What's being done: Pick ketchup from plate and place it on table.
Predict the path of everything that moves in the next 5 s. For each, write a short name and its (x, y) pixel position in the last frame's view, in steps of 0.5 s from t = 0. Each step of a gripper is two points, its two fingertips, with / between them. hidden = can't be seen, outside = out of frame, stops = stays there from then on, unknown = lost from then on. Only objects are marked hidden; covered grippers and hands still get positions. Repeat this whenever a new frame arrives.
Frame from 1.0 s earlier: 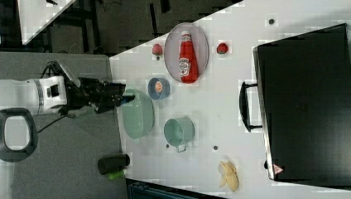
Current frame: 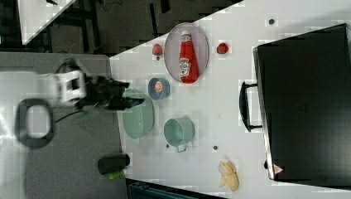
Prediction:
red ketchup bottle: (188, 60) (188, 60) (188, 60) (188, 59) (188, 58) (187, 58) (181, 58) (160, 63) (139, 68) (173, 93) (207, 118)
black robot gripper: (144, 101)/(129, 85) (167, 88)/(152, 81) (190, 76)/(175, 77) (195, 64)/(180, 68) (197, 58)/(182, 63) (197, 58)/(183, 62) (192, 60)/(180, 63) (173, 66)/(160, 68) (155, 72)/(141, 73) (187, 98)/(173, 97) (219, 123)/(206, 120)

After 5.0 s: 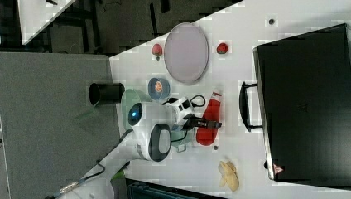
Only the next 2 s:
red ketchup bottle: (210, 120) (213, 119) (217, 118) stops
black robot gripper: (222, 125)/(208, 122) (206, 108)/(191, 102) (187, 88)/(170, 78) (150, 86)/(134, 72) (131, 86)/(115, 70)

